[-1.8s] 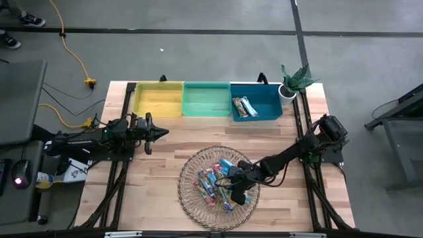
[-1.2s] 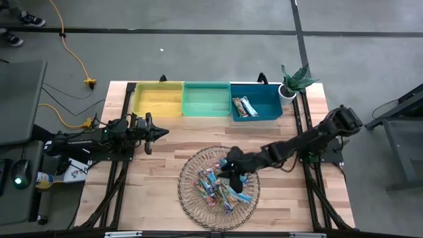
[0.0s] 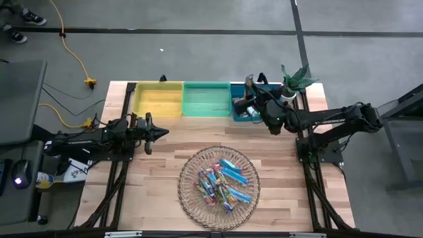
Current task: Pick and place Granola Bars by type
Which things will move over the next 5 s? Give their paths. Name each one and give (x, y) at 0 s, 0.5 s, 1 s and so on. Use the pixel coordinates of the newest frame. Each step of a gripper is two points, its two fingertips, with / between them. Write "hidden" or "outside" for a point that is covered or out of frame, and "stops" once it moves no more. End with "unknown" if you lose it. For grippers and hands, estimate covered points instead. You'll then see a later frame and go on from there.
brown granola bar: (249, 85) (258, 78) (258, 88) (258, 98) (258, 108) (256, 107) (255, 106) hidden (254, 106) stops
robot's right gripper: (244, 84)/(249, 82) (253, 80)/(258, 79) (259, 88)/(263, 88) (256, 100)/(260, 99) (254, 101)/(257, 100) (252, 102)/(256, 101) (247, 98)/(252, 96) (228, 99)/(231, 95) (221, 146)/(220, 140) (227, 161)/(228, 152) (209, 177)/(212, 168)

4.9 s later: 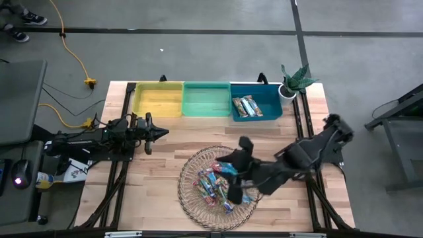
robot's right gripper: (212, 171)/(215, 161) (220, 191)/(225, 184) (224, 192)/(230, 186) (224, 192)/(229, 187) (231, 193)/(237, 188) (225, 194)/(234, 185) (225, 195)/(233, 186) (227, 194)/(235, 185) (228, 192)/(233, 187) stops

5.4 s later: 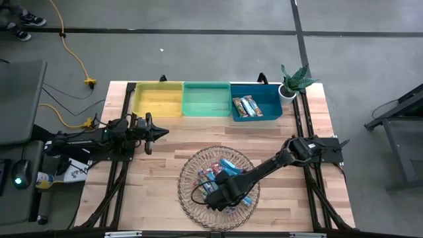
brown granola bar: hidden hidden hidden hidden hidden hidden hidden hidden (206, 139) (225, 108) (245, 76)
robot's right gripper: (229, 193)/(235, 188) (228, 191)/(234, 186) (230, 193)/(236, 188) (228, 194)/(234, 190) (229, 193)/(232, 191) (231, 192)/(232, 191) (226, 182)/(227, 181) (212, 166)/(213, 165) (205, 143)/(206, 142) (215, 129)/(215, 127) (240, 79)/(241, 78)

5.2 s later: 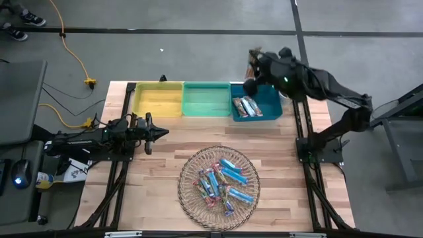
brown granola bar: (252, 63) (259, 73) (255, 90) (257, 102) (261, 104) (261, 104) (261, 104) hidden (261, 104) stops
robot's right gripper: (249, 63)/(250, 63) (260, 65)/(261, 64) (251, 83)/(252, 82) (255, 99)/(256, 98) (256, 98)/(258, 96) (253, 100)/(255, 99) (247, 97)/(249, 95) (240, 117)/(241, 114) (239, 156)/(239, 153) (242, 188)/(242, 185) (241, 202)/(241, 198)

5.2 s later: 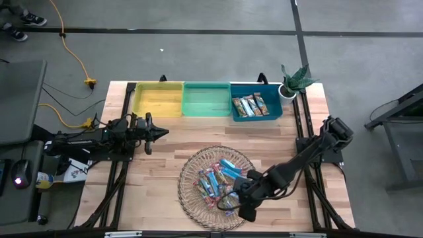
blue granola bar: (241, 196) hidden hidden hidden hidden hidden hidden hidden hidden (215, 199) (209, 200)
robot's right gripper: (240, 203)/(241, 198) (238, 205)/(240, 196) (238, 198)/(241, 189) (234, 199)/(237, 190) (233, 201)/(236, 192) (234, 201)/(236, 193) (233, 199)/(236, 191) (234, 197)/(236, 192) (233, 196)/(234, 192) (225, 199)/(226, 196) (199, 209)/(197, 205)

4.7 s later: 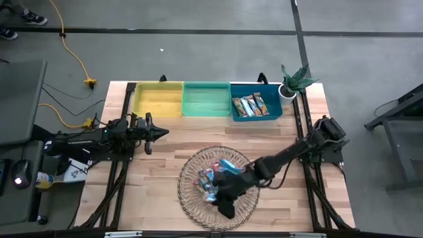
blue granola bar: (215, 199) (204, 201) (196, 180) (195, 137) (217, 90) (246, 72) (263, 89) (267, 105) stops
robot's right gripper: (212, 205)/(213, 202) (200, 204)/(197, 201) (194, 182)/(190, 178) (189, 138)/(188, 133) (213, 81)/(217, 78) (247, 62)/(251, 61) (258, 78)/(262, 77) (263, 101)/(266, 101) (261, 96)/(264, 96) (259, 98)/(261, 98) (257, 99)/(262, 98)

